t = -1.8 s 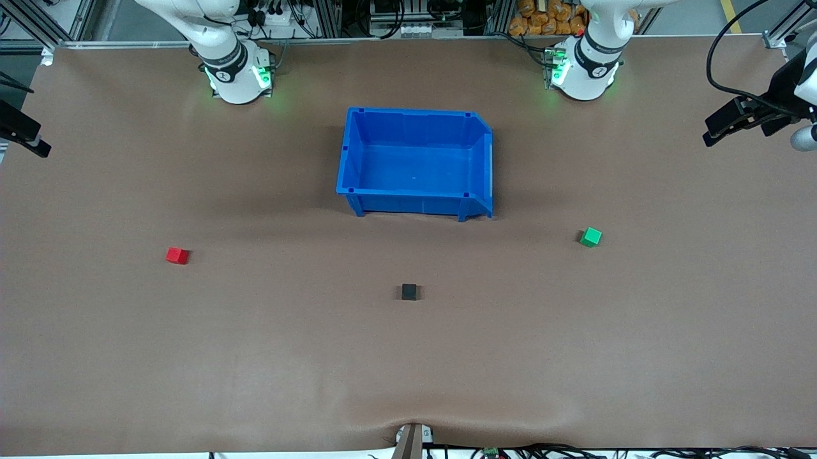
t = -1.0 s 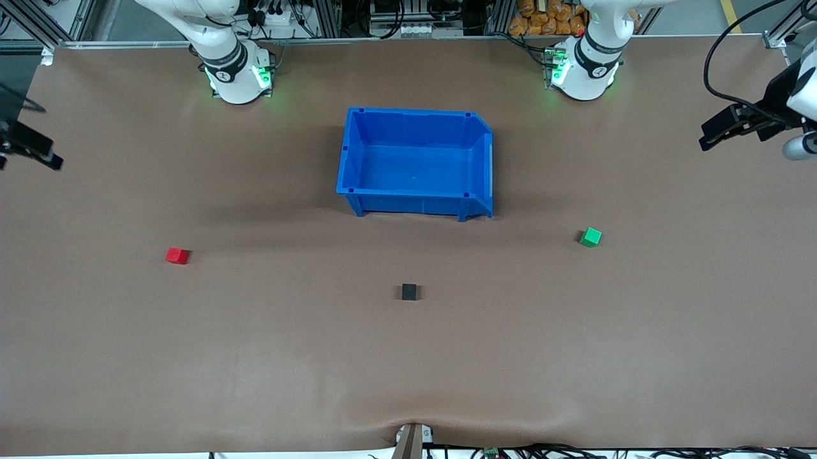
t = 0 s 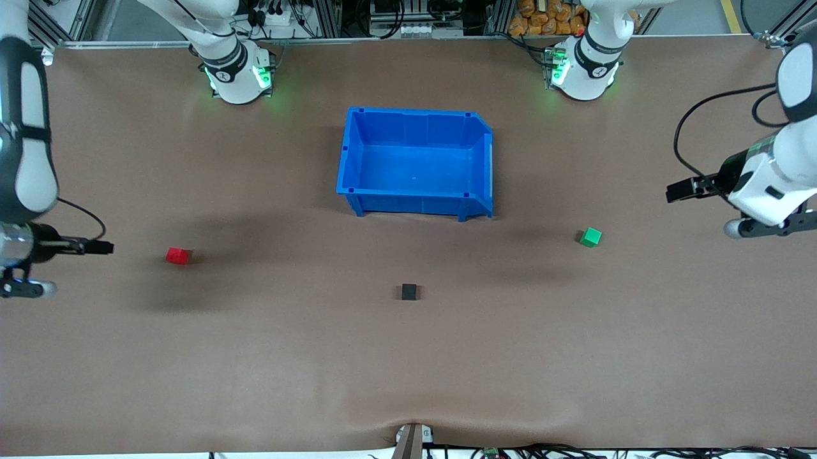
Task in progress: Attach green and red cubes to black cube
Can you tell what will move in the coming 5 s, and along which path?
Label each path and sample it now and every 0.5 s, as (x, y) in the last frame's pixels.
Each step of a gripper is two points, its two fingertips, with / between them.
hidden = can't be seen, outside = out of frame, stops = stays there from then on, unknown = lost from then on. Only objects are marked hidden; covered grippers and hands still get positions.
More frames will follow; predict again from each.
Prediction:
red cube: (177, 256) (177, 256) (177, 256) (177, 256) (177, 256) (180, 256) (222, 263) (292, 269) (361, 282) (386, 289) (394, 290)
robot's left gripper: (672, 200)/(719, 193) (649, 216)/(691, 211) (624, 225)/(664, 229) (589, 233)/(624, 245) (579, 236)/(610, 252) (577, 235)/(608, 251) (576, 237)/(602, 251) (577, 239)/(598, 249) (581, 242)/(593, 248) (577, 257)/(591, 258) (544, 269)/(556, 263)
robot's right gripper: (71, 245)/(111, 248) (118, 264)/(152, 270) (149, 265)/(179, 272) (162, 261)/(183, 266) (166, 260)/(183, 263) (169, 259)/(182, 262) (211, 262)/(220, 271) (281, 265)/(287, 278) (353, 276)/(355, 290) (380, 282)/(380, 296) (387, 287)/(386, 301)

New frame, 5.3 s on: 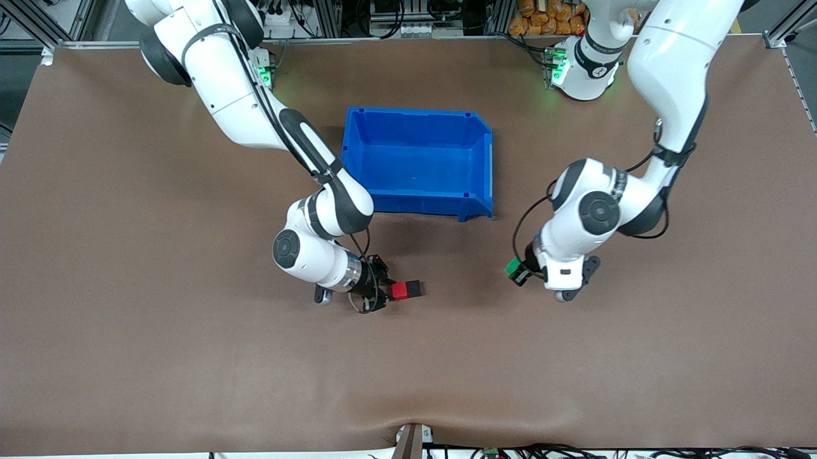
green cube: (514, 268) (468, 271) (462, 282) (453, 289) (450, 289) (443, 288) stops
robot's left gripper: (516, 278)/(525, 268) (470, 280)/(474, 267) (466, 290)/(466, 276) (459, 296)/(457, 283) (456, 296)/(454, 282) (450, 294)/(448, 280) (444, 294)/(442, 280) (445, 299)/(443, 273) (474, 306)/(479, 276) (512, 288)/(529, 259) (594, 277)/(621, 253)
robot's right gripper: (393, 284)/(392, 298) (405, 282)/(403, 297) (359, 286)/(359, 321) (265, 308)/(282, 340) (155, 321)/(186, 343) (59, 247)/(104, 257) (75, 175)/(120, 180) (45, 167)/(97, 171) (24, 165)/(81, 169) (21, 163)/(78, 167) (18, 163)/(75, 167)

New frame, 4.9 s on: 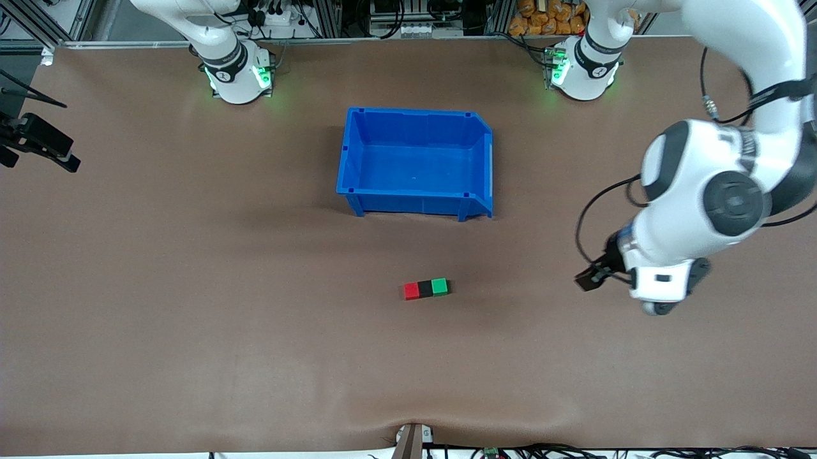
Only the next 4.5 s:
robot's left gripper: (583, 280)/(608, 255) (659, 255)/(695, 239) (702, 225)/(743, 214) (720, 192)/(764, 182) (714, 173)/(758, 164) (706, 152)/(750, 143) (706, 147)/(750, 139) stops

